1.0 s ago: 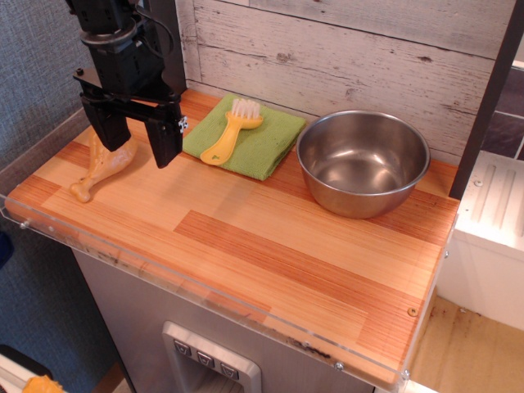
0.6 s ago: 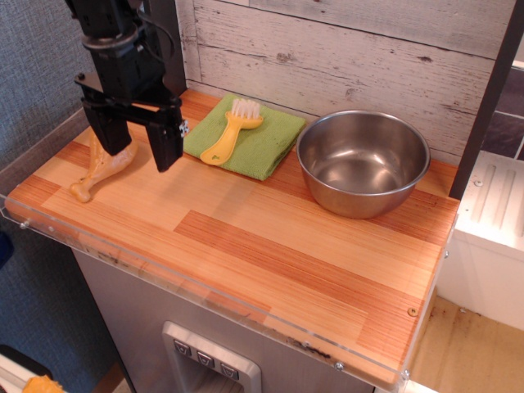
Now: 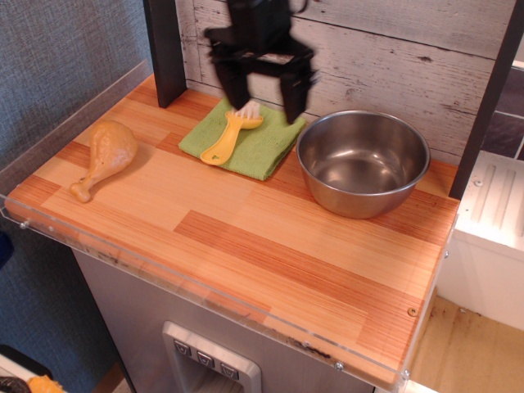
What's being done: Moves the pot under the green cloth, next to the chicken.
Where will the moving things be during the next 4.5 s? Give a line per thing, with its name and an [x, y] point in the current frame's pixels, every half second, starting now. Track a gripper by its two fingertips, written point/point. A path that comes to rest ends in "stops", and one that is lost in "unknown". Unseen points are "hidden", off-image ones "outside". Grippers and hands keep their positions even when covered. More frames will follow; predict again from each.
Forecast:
steel bowl: [363, 163] [364, 163] [368, 164] [364, 157] [355, 147] [221, 155] [182, 180] [180, 197] stops
black gripper: [242, 106]/[292, 120] [293, 127]/[339, 139] [299, 154]/[329, 165] [294, 156]/[312, 163] [282, 139]/[292, 143] [156, 151]/[167, 156] [122, 175]/[134, 181] [119, 185]/[141, 197] [101, 162]/[142, 182] [125, 144]/[167, 167]

